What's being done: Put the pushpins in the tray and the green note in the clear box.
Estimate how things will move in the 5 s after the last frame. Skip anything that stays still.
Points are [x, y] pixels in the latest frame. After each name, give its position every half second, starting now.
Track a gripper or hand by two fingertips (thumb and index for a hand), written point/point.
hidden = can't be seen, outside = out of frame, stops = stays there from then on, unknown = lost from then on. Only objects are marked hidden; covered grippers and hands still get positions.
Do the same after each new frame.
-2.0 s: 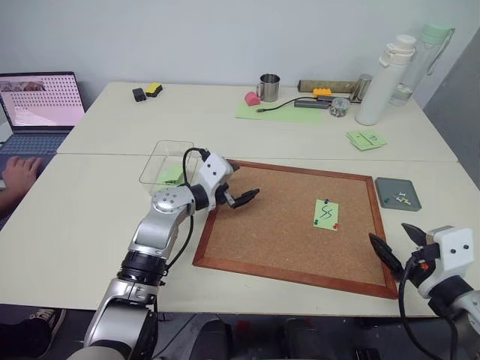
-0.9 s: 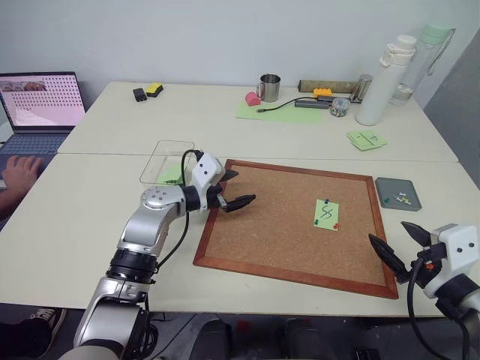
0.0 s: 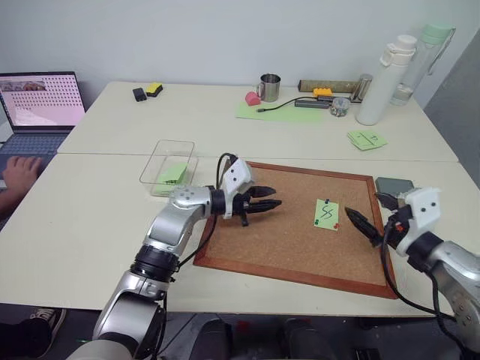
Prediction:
blue pushpin: [326, 201] [326, 201] [326, 201] hidden hidden hidden hidden hidden [391, 195] [391, 196] hidden
left gripper: [282, 202]/[276, 191] [284, 218]/[282, 214] [284, 221]/[283, 218] [283, 221]/[283, 218] [283, 222]/[281, 219] [283, 222]/[281, 219] [279, 223]/[278, 220] [275, 227]/[274, 224] stops
right gripper: [345, 207]/[375, 193] [324, 203]/[351, 192] [313, 201]/[336, 193] [320, 200]/[327, 196] [323, 200]/[326, 197] [335, 186]/[337, 184] [389, 182]/[391, 179] [376, 191]/[381, 187] [332, 228]/[341, 220] [328, 226]/[334, 220] [334, 213]/[337, 210]
human hand: [4, 173]/[13, 157] [4, 173]/[14, 157] [11, 163]/[23, 150] [44, 140]/[54, 131] outside outside outside outside outside outside outside

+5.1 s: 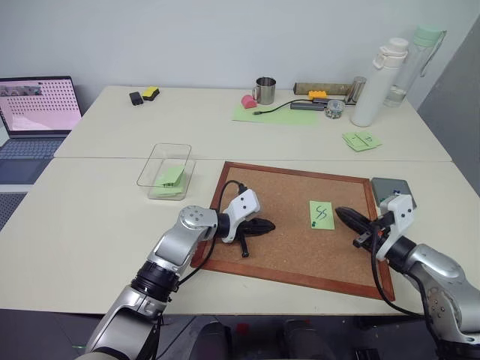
green note marked SS: [322, 215] [322, 215] [319, 214] [319, 214] [319, 214] [319, 214] [321, 212] [325, 205] [320, 201] [303, 198] [293, 196]
green pushpin: [313, 223] [313, 223] [311, 223] [311, 223] [311, 223] hidden [311, 223] hidden hidden hidden [290, 219]
left gripper: [275, 227]/[274, 224] [275, 227]/[274, 224] [273, 228]/[271, 225] [271, 228]/[270, 225] [271, 228]/[270, 225] [271, 228]/[270, 225] [272, 227]/[271, 224] [274, 225]/[272, 221] [288, 211]/[284, 206] [301, 204]/[298, 201] [307, 200]/[304, 198]
right gripper: [335, 210]/[337, 208] [391, 175]/[395, 173] [389, 182]/[395, 181] [383, 184]/[395, 181] [348, 198]/[359, 192] [304, 221]/[311, 214] [303, 221]/[309, 215] [309, 216]/[313, 212] [306, 217]/[309, 213] [290, 218]/[292, 213] [283, 217]/[286, 212]

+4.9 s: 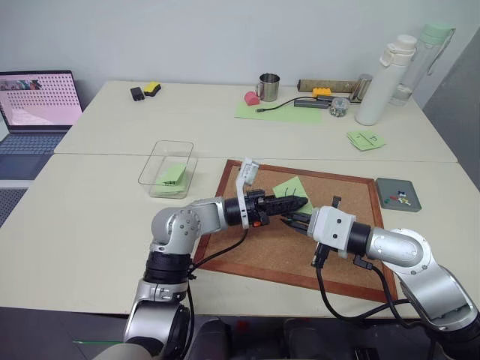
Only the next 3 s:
green note marked SS: [293, 196] [291, 196] [289, 196] [318, 208] [328, 210] [284, 173] [177, 126]
left gripper: [308, 200]/[305, 198] [303, 199]/[301, 197] [299, 197]/[296, 195] [326, 211]/[323, 209] [336, 213]/[334, 211] [293, 176]/[289, 174] [182, 129]/[178, 128]
right gripper: [281, 219]/[283, 214] [295, 210]/[297, 206] [309, 201]/[311, 197] [362, 188]/[364, 185] [392, 181]/[395, 178] [366, 178]/[375, 173] [295, 178]/[302, 168]

